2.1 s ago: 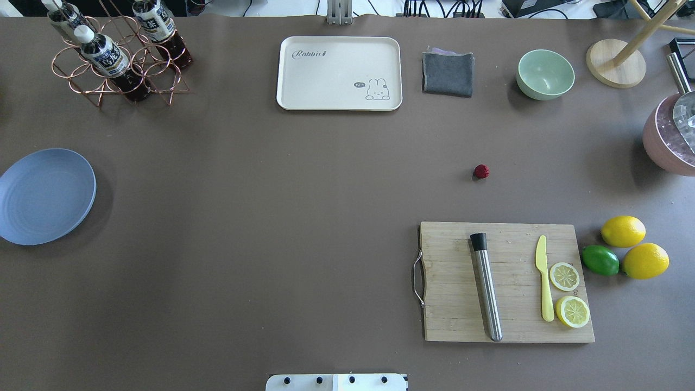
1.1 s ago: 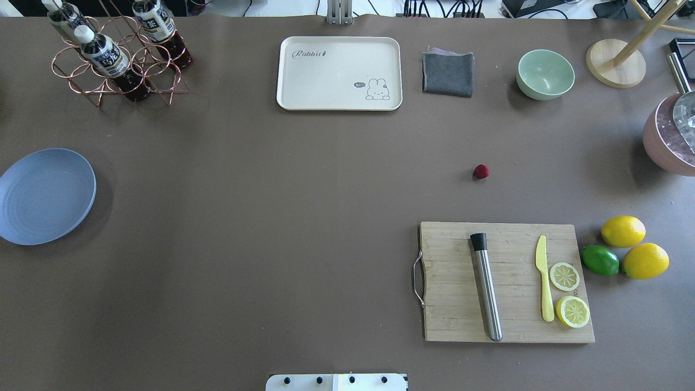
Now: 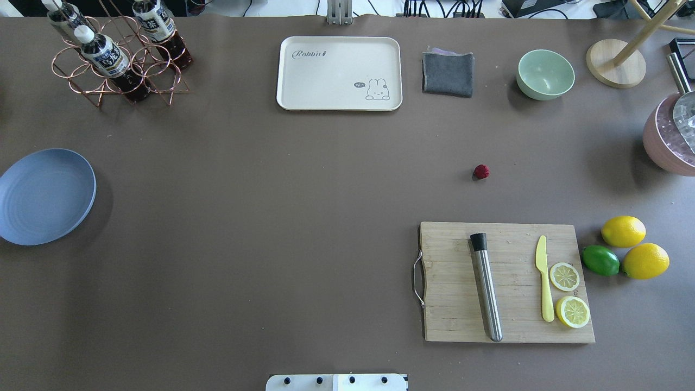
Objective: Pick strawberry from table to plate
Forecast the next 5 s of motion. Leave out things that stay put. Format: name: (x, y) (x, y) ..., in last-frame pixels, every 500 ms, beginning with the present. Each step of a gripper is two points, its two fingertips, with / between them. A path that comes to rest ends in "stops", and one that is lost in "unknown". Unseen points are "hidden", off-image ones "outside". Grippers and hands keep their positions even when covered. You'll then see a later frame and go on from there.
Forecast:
blue plate: (45, 197) (45, 197) (45, 197) (45, 197) (51, 199) (58, 191) (89, 164) (168, 165) (252, 177) (319, 206) (352, 220)
robot's left gripper: outside outside outside/(4, 190) outside/(19, 200) (10, 201)/(16, 203) (19, 183)/(20, 183) (34, 156)/(36, 156) (129, 168)/(131, 167) (246, 190)/(248, 189) (295, 223)/(297, 222) (309, 236)/(310, 235)
robot's right gripper: outside outside (668, 130)/outside (662, 129)/outside (660, 128)/outside (658, 127)/outside (629, 125)/(671, 125) (555, 133)/(597, 136) (511, 147)/(552, 151) (500, 161)/(541, 164) (496, 168)/(537, 170)

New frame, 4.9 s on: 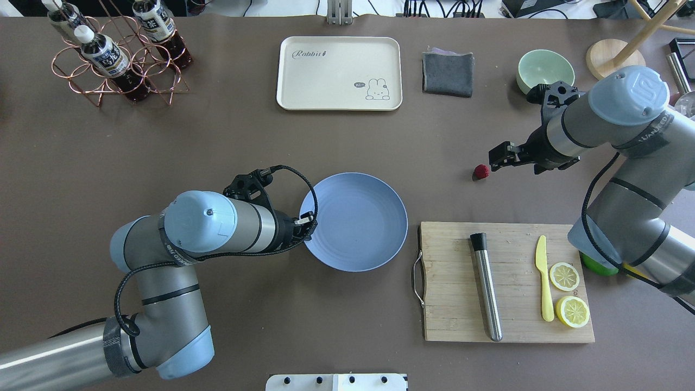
red strawberry: (481, 172) (481, 172) (481, 172) (481, 172) (481, 172) (478, 166) (462, 152) (429, 152) (395, 169) (365, 192) (349, 212)
robot's left gripper: (308, 236)/(310, 235) (302, 226)/(305, 224) (281, 216)/(305, 204) (271, 215)/(306, 198) (269, 211)/(304, 194) (267, 207)/(302, 191) (250, 191)/(287, 179) (176, 152)/(214, 153) (82, 149)/(122, 152) (29, 156)/(69, 157) (24, 158)/(63, 159)
robot's right gripper: (497, 166)/(538, 169) (494, 172)/(535, 174) (478, 165)/(518, 167) (469, 165)/(508, 165) (466, 168)/(504, 168) (472, 167)/(489, 167) (463, 147)/(475, 148) (419, 148)/(432, 149) (361, 181)/(375, 181) (345, 200)/(358, 200) (341, 214)/(355, 214)

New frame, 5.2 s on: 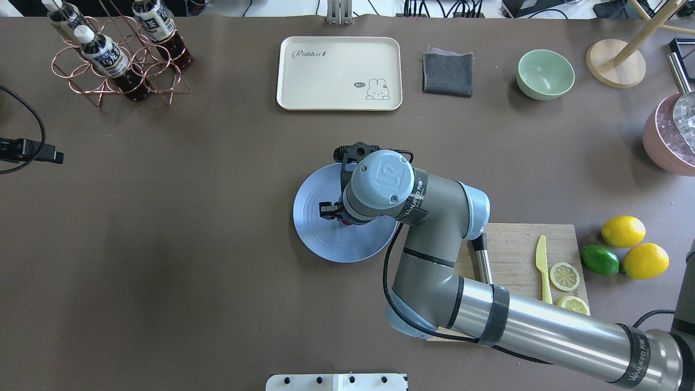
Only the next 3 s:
robot's left gripper: (23, 158)/(63, 159) (21, 158)/(60, 158) outside outside outside stops
robot's right gripper: (340, 216)/(356, 215) (339, 193)/(379, 191) (440, 147)/(479, 143) (603, 114)/(643, 106) outside outside outside

